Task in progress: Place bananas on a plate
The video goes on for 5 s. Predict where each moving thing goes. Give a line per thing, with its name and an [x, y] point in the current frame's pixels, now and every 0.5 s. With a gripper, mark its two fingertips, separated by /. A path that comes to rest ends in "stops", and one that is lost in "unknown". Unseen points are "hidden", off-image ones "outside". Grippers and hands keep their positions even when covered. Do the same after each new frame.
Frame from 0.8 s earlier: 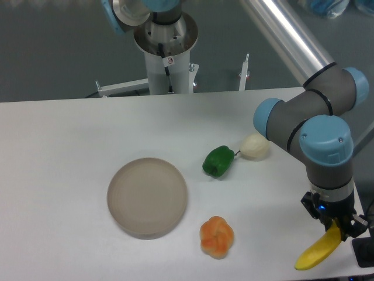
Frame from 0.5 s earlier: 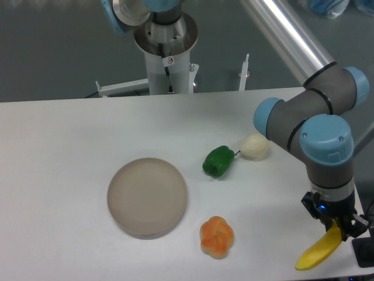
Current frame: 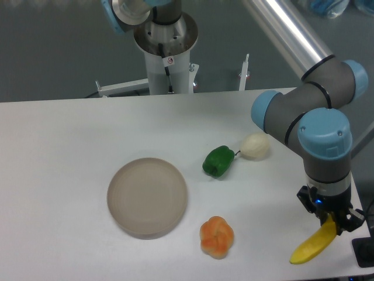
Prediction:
yellow banana: [321, 231] [276, 211] [223, 202] [178, 204] [160, 198] [156, 196] [154, 195] [153, 196] stops
gripper: [338, 230]/[326, 224] [305, 214]/[292, 208] [230, 199]/[219, 195] [187, 202]/[176, 199] [175, 197]/[165, 193] [170, 194]/[161, 190] [167, 194]/[158, 190] [165, 194]/[156, 190] [165, 196]/[156, 192] [165, 197]/[157, 193] [175, 203]/[149, 190]

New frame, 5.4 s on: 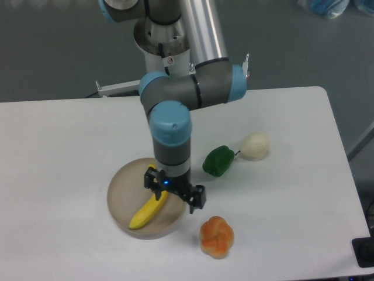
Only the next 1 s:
gripper: [187, 209]/[157, 197] [239, 202]/[204, 191] [289, 185]/[255, 171]

